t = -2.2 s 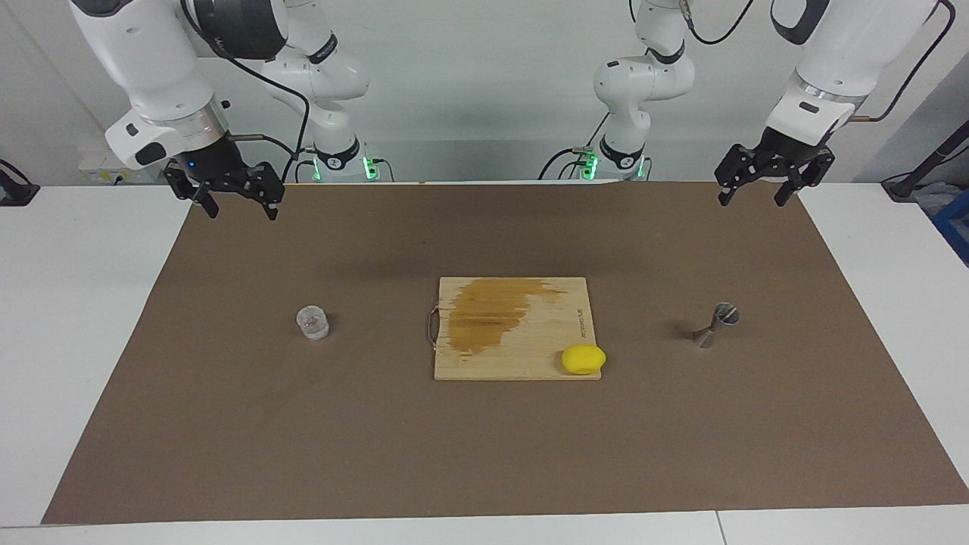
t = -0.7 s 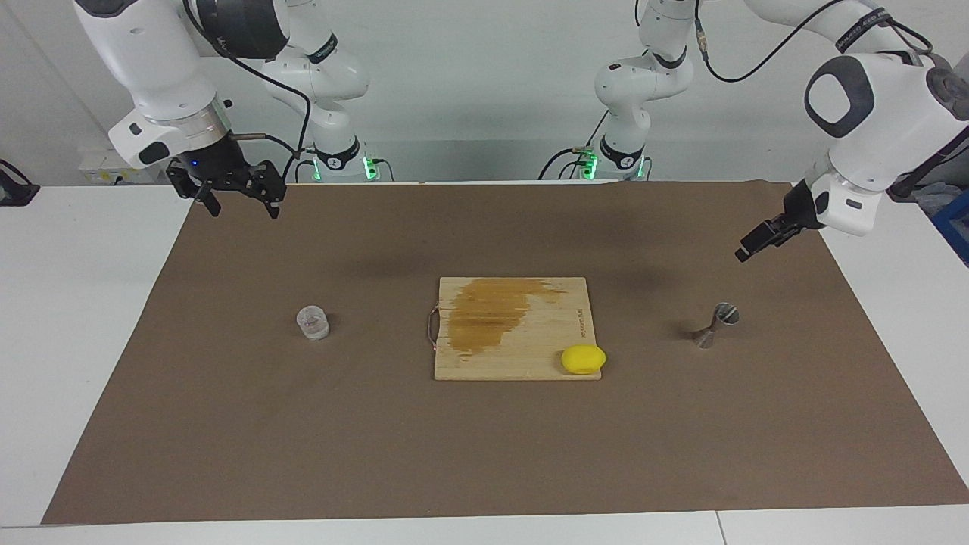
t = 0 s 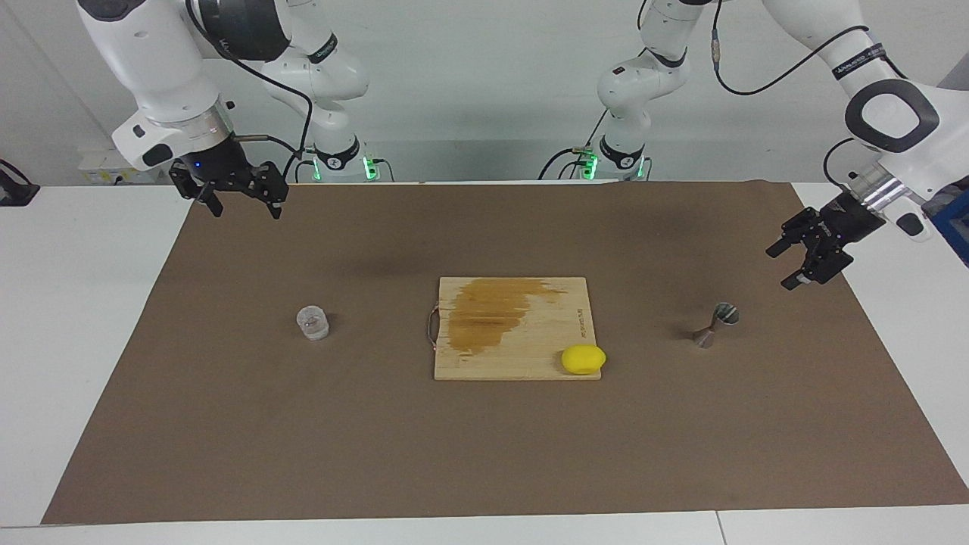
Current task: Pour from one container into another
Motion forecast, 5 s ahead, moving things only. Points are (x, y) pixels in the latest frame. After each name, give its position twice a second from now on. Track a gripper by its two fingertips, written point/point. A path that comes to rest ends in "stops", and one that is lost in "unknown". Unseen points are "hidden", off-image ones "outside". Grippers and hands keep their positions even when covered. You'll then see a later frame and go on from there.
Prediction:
robot's left gripper: (789, 284)/(770, 255) (779, 279)/(748, 249) (793, 291)/(752, 261) (789, 311)/(748, 281) (776, 317)/(735, 290) (760, 321)/(719, 295) (754, 326)/(713, 301) (753, 329)/(712, 306) stops

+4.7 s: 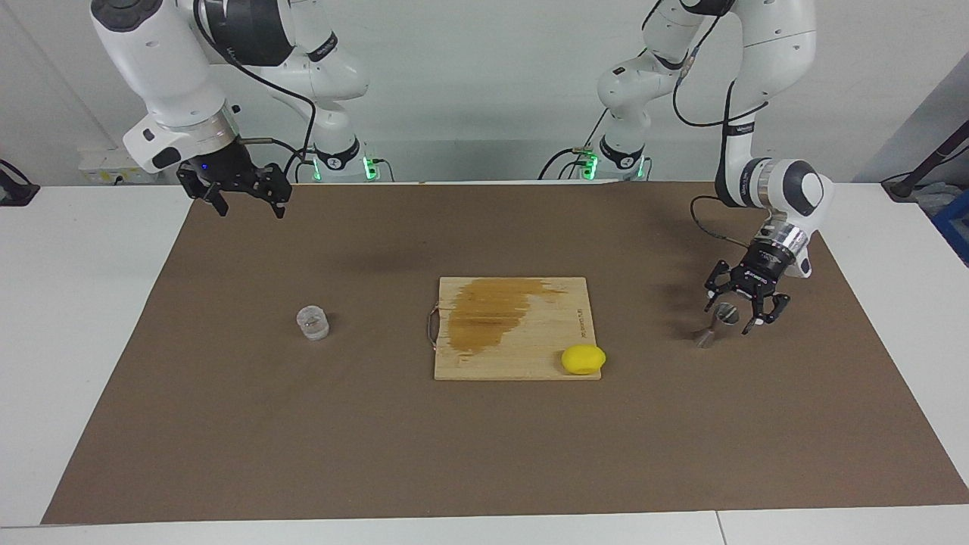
metal jigger: (716, 325) (716, 325) (716, 325) (717, 325) (717, 325) (698, 314) (642, 295) (583, 280) (547, 283) (520, 294) (505, 304)
robot's left gripper: (747, 332)/(711, 312) (744, 332)/(714, 315) (742, 332)/(716, 317) (740, 332)/(717, 318) (732, 336)/(708, 323) (725, 324)/(700, 310) (661, 303)/(639, 284) (589, 285)/(572, 264) (544, 285)/(527, 265) (529, 301)/(512, 282) (503, 311)/(488, 293)
robot's right gripper: (227, 212)/(279, 214) (227, 212)/(279, 214) (226, 212)/(279, 214) (219, 213)/(272, 216) (218, 211)/(265, 222) (223, 206)/(250, 228) (217, 218)/(222, 248) (219, 244)/(216, 276) (235, 285)/(232, 320) (253, 306)/(248, 342) (270, 312)/(265, 349)

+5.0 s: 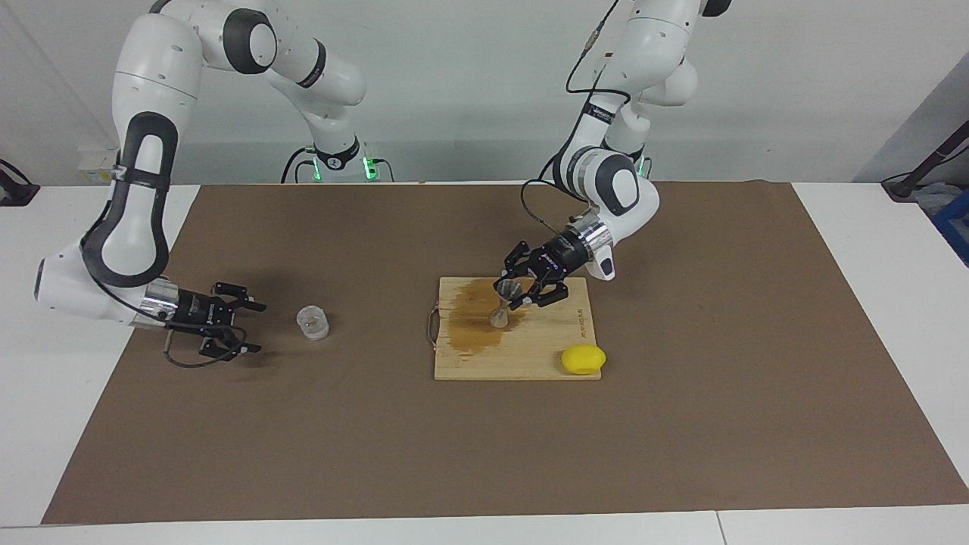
metal jigger: (504, 304) (483, 312) stops
small clear glass: (312, 322) (312, 322) (312, 322) (312, 322) (312, 322) (312, 322) (313, 322) (320, 319) (369, 318) (393, 316) (438, 308)
robot's left gripper: (502, 311)/(487, 293) (487, 317)/(473, 299) (485, 318)/(472, 301) (483, 317)/(470, 301) (482, 319)/(469, 303) (483, 323)/(466, 300) (492, 326)/(467, 297) (496, 307)/(467, 279) (509, 308)/(480, 282) (547, 319)/(519, 289) (580, 314)/(565, 284)
robot's right gripper: (271, 312)/(266, 349) (290, 314)/(286, 351) (303, 314)/(301, 349) (311, 311)/(310, 347) (318, 312)/(317, 347) (319, 312)/(319, 346) (323, 319)/(323, 338) (332, 318)/(331, 338) (373, 318)/(373, 339) (410, 317)/(410, 338) (437, 309)/(439, 330)

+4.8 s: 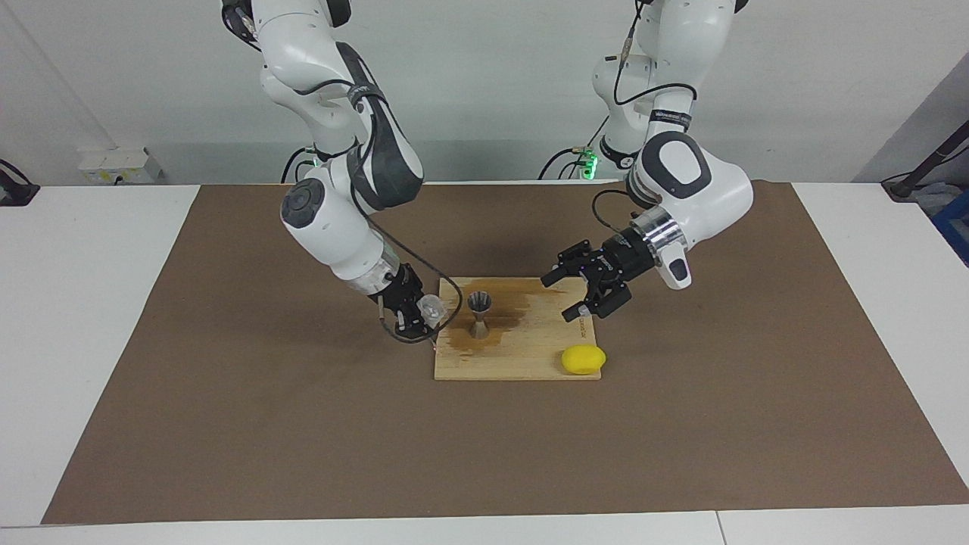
small clear glass: (430, 310) (452, 303) stops
robot's left gripper: (568, 317)/(546, 286) (602, 312)/(601, 285) (643, 316)/(665, 297) (723, 301)/(764, 298) (730, 232)/(780, 234) (731, 211)/(782, 213) (729, 207)/(780, 208) (728, 206)/(779, 208) (728, 205)/(779, 207) (723, 199)/(774, 201) (723, 198)/(774, 201)
robot's right gripper: (427, 313)/(428, 334) (446, 306)/(451, 326) (445, 306)/(452, 325) (447, 305)/(457, 323) (447, 305)/(459, 322) (444, 307)/(457, 323) (446, 307)/(460, 322) (446, 307)/(460, 322) (448, 306)/(461, 322) stops

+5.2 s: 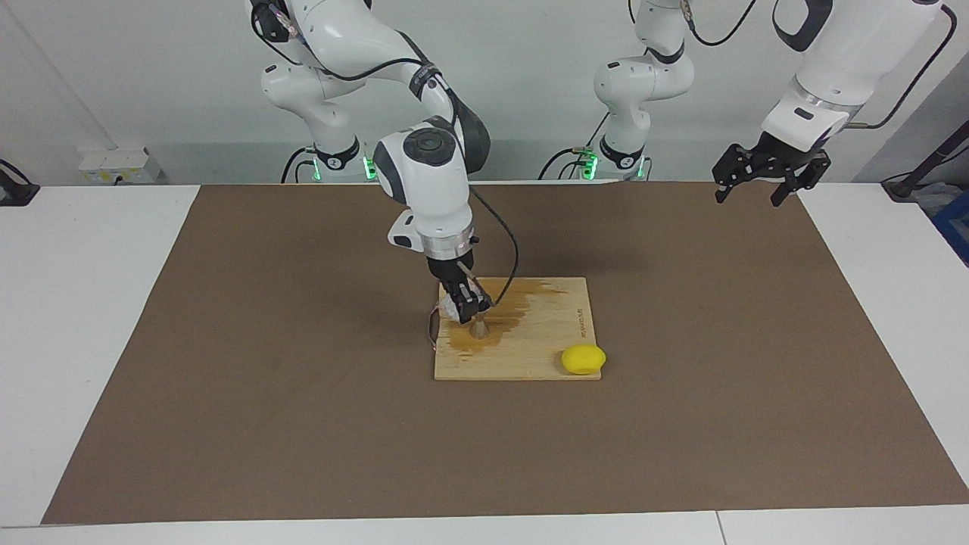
small clear glass: (457, 304) (452, 306) (417, 316) (372, 324) (336, 325) (319, 322) (312, 318) stops
robot's right gripper: (449, 306)/(458, 324) (444, 309)/(450, 329) (412, 323)/(410, 345) (367, 329)/(365, 349) (331, 325)/(329, 345) (328, 320)/(325, 340) (323, 312)/(317, 344) (289, 302)/(287, 336) (252, 298)/(268, 322) (287, 290)/(326, 303) (255, 254)/(302, 267)

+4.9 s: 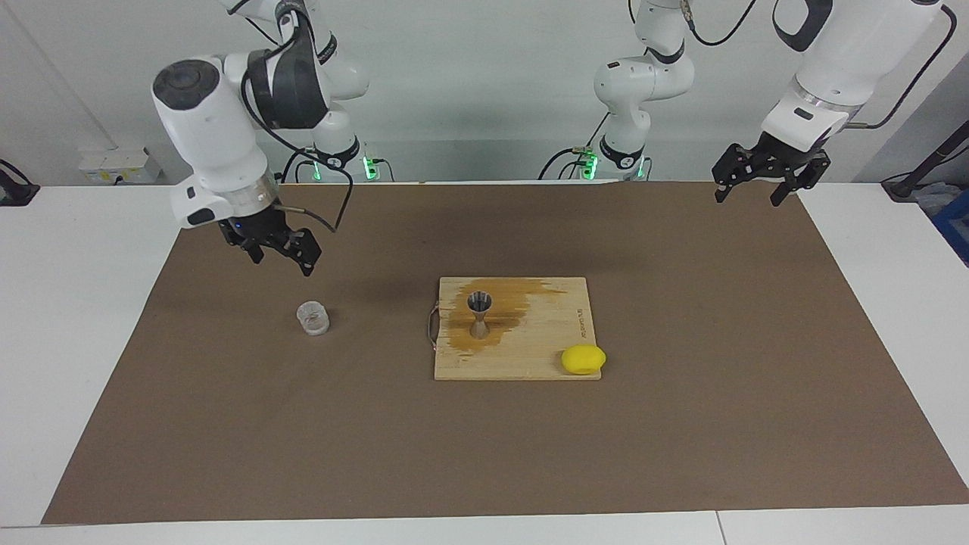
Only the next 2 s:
robot's right gripper: (261, 261)/(308, 273) (213, 220)/(264, 232) (190, 202)/(240, 215) (216, 196)/(270, 201) (218, 196)/(273, 200)

